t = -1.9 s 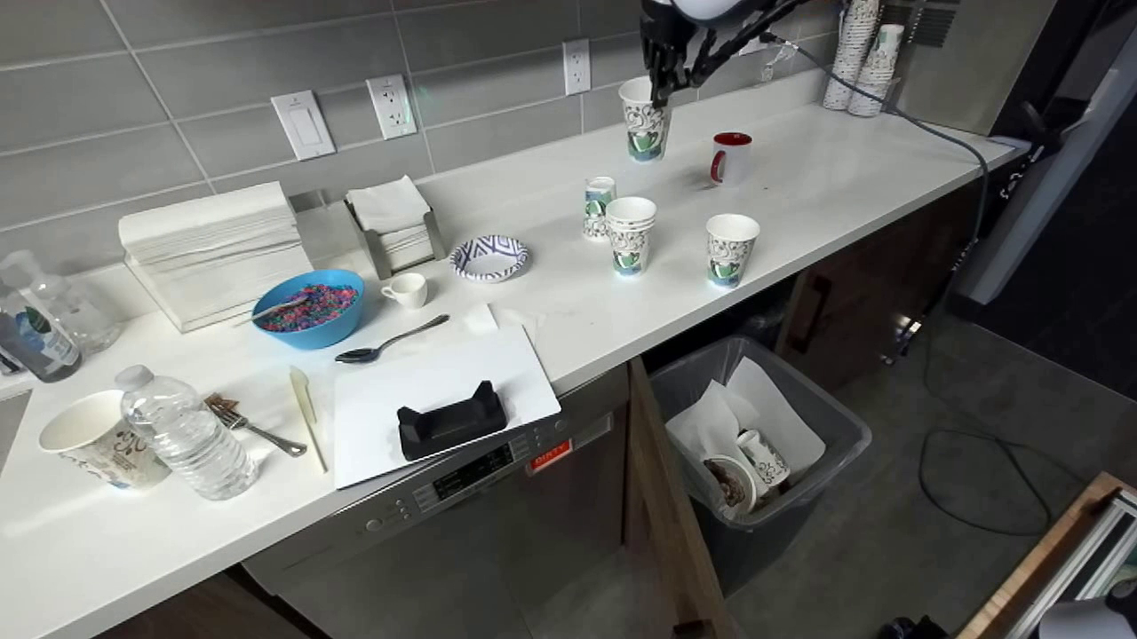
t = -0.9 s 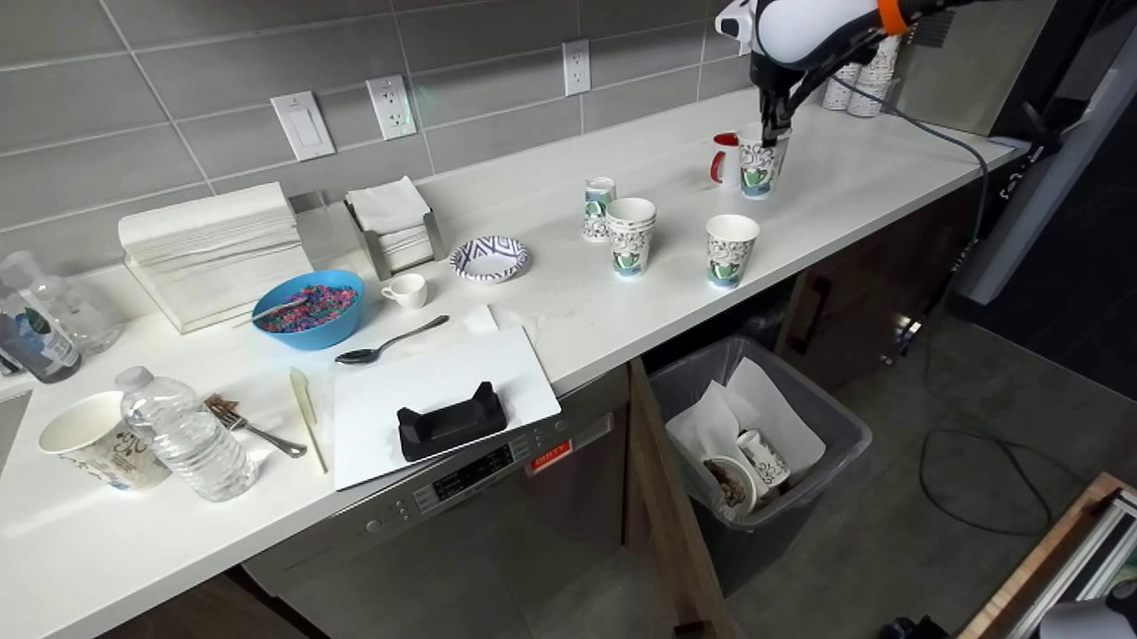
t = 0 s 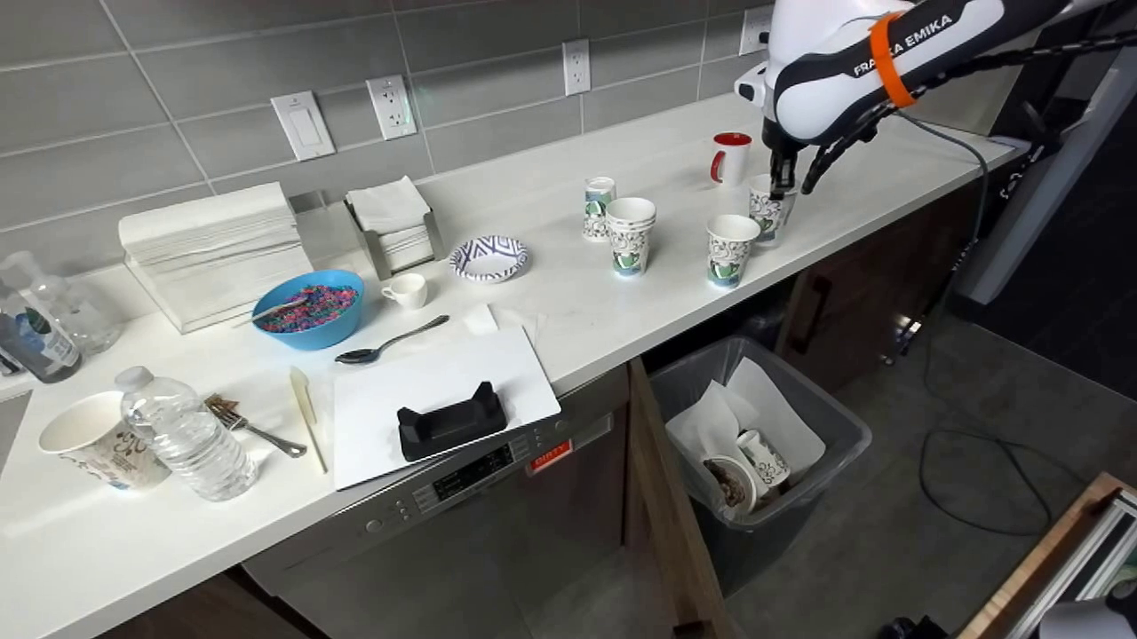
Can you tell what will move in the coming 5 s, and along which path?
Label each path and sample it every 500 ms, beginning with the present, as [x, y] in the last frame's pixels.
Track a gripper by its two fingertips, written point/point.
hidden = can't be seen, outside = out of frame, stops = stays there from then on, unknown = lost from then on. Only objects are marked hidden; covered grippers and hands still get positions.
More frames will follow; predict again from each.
patterned paper cup: [769, 211] [774, 229] stops
patterned paper cup: [629, 231] [629, 231] [629, 231] [629, 231] [629, 231] [629, 231] [629, 231] [627, 231] [624, 231] [620, 228] [610, 216]
gripper: [775, 195]/[775, 197] [776, 190]/[776, 205] [777, 157]/[776, 193] [763, 133]/[763, 172] [691, 132]/[707, 170] [655, 168]/[683, 198] [637, 183]/[667, 209] [626, 190]/[657, 214] [629, 202]/[650, 217] [638, 211]/[640, 212] [631, 203]/[633, 204]

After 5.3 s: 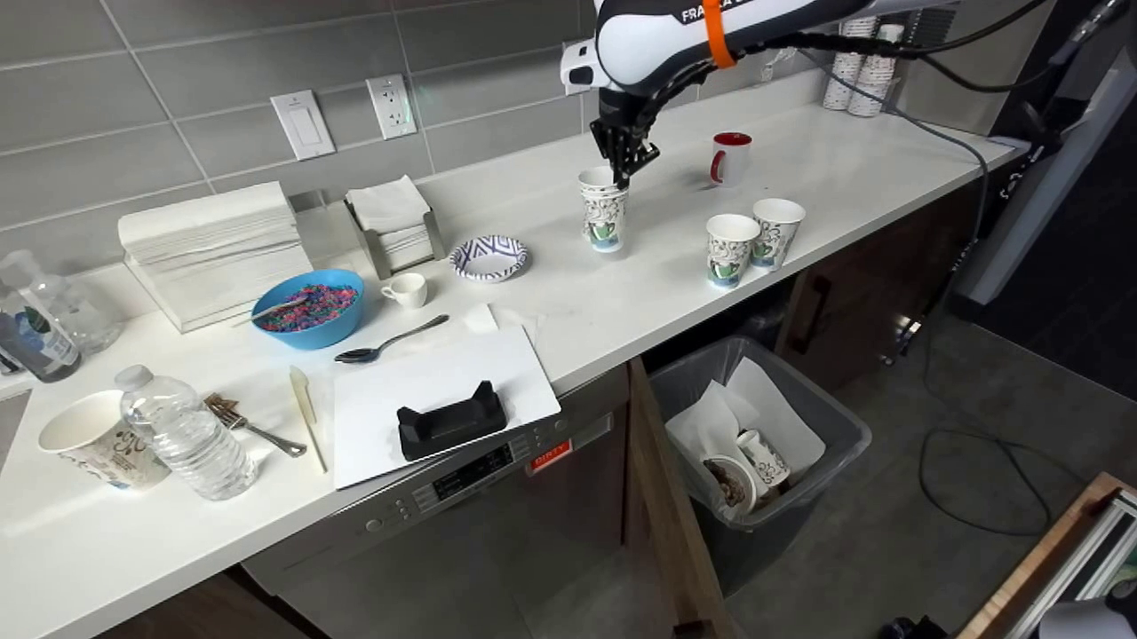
patterned paper cup: [602, 204] [601, 186] [588, 186] [589, 161] [590, 135] [636, 112] [640, 110] [652, 123] [665, 146] [675, 189] [678, 211]
patterned paper cup: [604, 213] [603, 203] [586, 236] [590, 241] stops
patterned paper cup: [604, 218] [603, 208] [586, 241] [590, 246] stops
gripper: [621, 183]/[623, 184] [620, 166]/[622, 167] [609, 166]/[611, 167] [614, 162]/[616, 163] [608, 115]/[610, 117] [656, 92]/[658, 94] [656, 92]/[657, 94] [662, 98]/[663, 100] [672, 130]/[672, 132] [678, 176]/[677, 177] [681, 194]/[680, 195]

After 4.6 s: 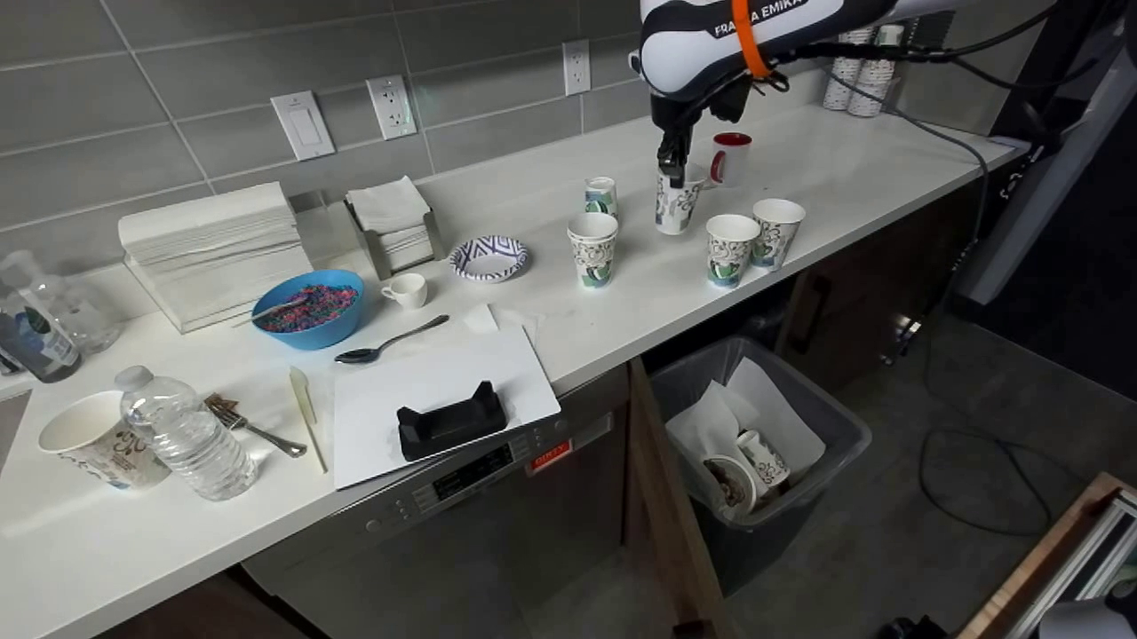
patterned paper cup: [677, 199] [679, 214] [679, 227] stops
patterned paper cup: [593, 247] [593, 247] [593, 247] [593, 247] [593, 247] [593, 247] [593, 247] [593, 247] [592, 247] [592, 245] [589, 220]
patterned paper cup: [593, 252] [593, 252] [593, 252] [593, 252] [593, 252] [593, 252] [593, 252] [593, 252] [593, 252] [592, 250] [589, 226]
gripper: [678, 182]/[678, 184] [680, 197]/[679, 199] [676, 205]/[672, 214] [667, 164]/[657, 193] [626, 150]/[628, 184] [606, 183]/[626, 214] [603, 189]/[624, 218] [596, 205]/[619, 234] [598, 221]/[611, 237] [605, 231]/[606, 232] [604, 206]/[605, 207]

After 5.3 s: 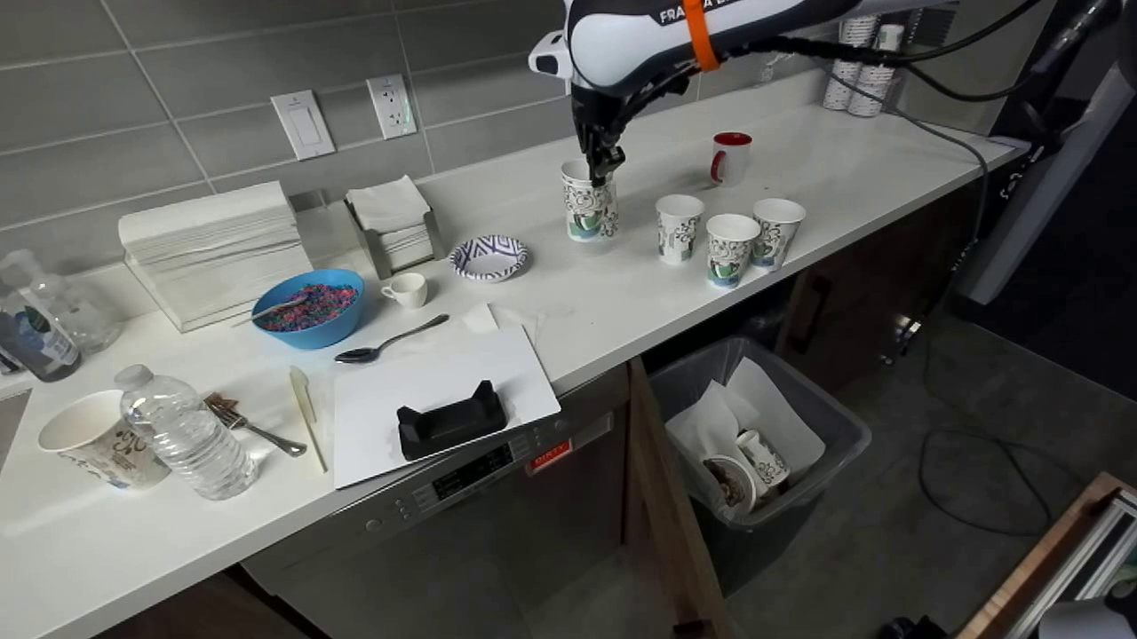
patterned paper cup: [585, 197] [588, 200] [592, 204] [586, 210] [588, 209] [573, 203] [590, 203] [599, 209] [592, 210] [590, 216] [589, 230]
patterned paper cup: [585, 204] [588, 207] [592, 211] [586, 217] [588, 217] [573, 211] [590, 210] [599, 216] [592, 217] [590, 223] [589, 237]
gripper: [598, 180]/[599, 182] [604, 171]/[605, 172] [608, 185]/[609, 186] [596, 191]/[596, 192] [596, 191]/[596, 192] [583, 190]/[583, 192] [599, 178]/[600, 180] [608, 192]/[609, 193] [600, 189]/[601, 191] [592, 195]/[593, 197] [597, 218]/[598, 220]

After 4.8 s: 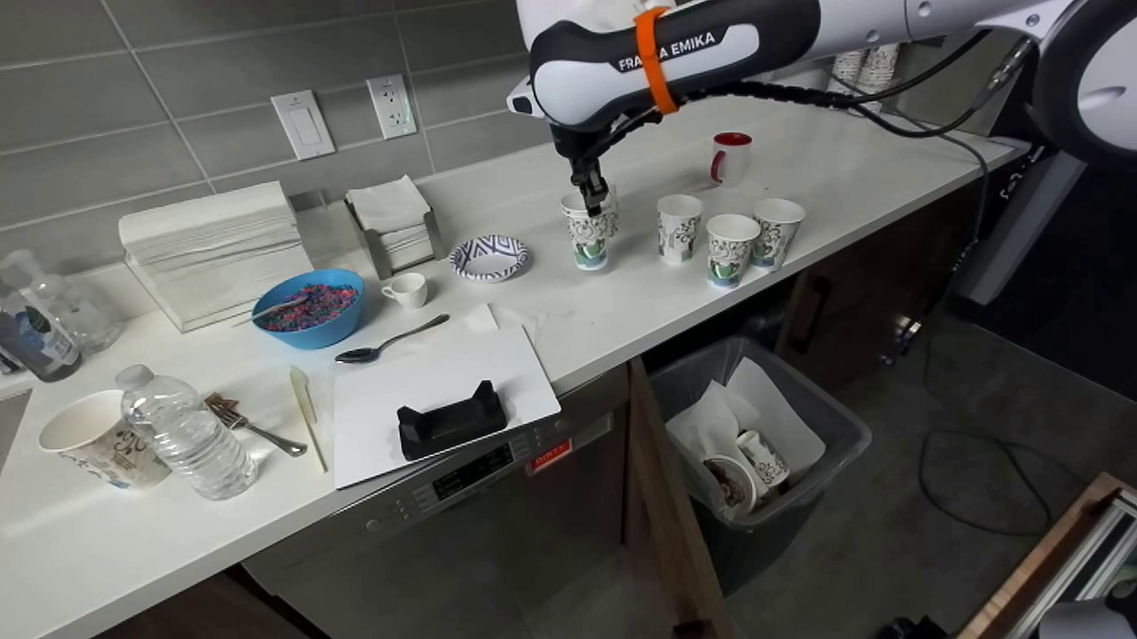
patterned paper cup: [588, 227] [591, 235] [594, 242] [597, 249] [597, 249] [597, 249] [596, 248] [595, 247] [589, 234] [567, 191] [565, 189]
patterned paper cup: [588, 234] [591, 241] [594, 248] [597, 254] [597, 254] [597, 254] [597, 254] [597, 254] [591, 241] [567, 198] [565, 196]
gripper: [595, 209]/[596, 211] [598, 225]/[599, 227] [598, 226]/[598, 226] [595, 219]/[601, 230] [590, 212]/[604, 238] [598, 221]/[605, 235] [598, 220]/[607, 236] [604, 231]/[604, 233] [599, 222]/[600, 224] [579, 171]/[580, 172] [581, 165]/[582, 166]

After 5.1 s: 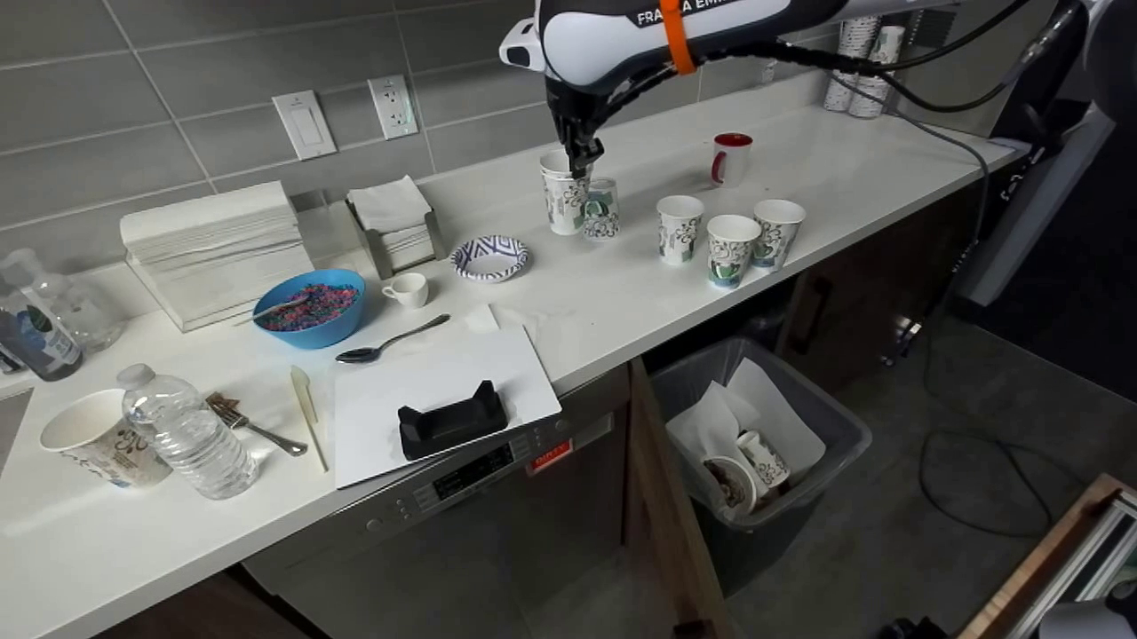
patterned paper cup: [565, 190] [565, 217] [565, 245] [573, 265] [588, 280] [599, 285] [607, 277] [611, 264] [615, 251] [604, 230] [589, 204]
patterned paper cup: [565, 197] [565, 224] [565, 252] [572, 272] [585, 287] [595, 291] [602, 282] [606, 269] [609, 256] [597, 258] [581, 263]
gripper: [578, 170]/[579, 172] [571, 172]/[572, 174] [575, 206]/[577, 207] [598, 262]/[599, 262] [617, 260]/[618, 260] [624, 260]/[624, 260] [633, 250]/[633, 251] [637, 239]/[637, 240] [643, 228]/[643, 229] [624, 201]/[624, 202] [607, 167]/[607, 168]

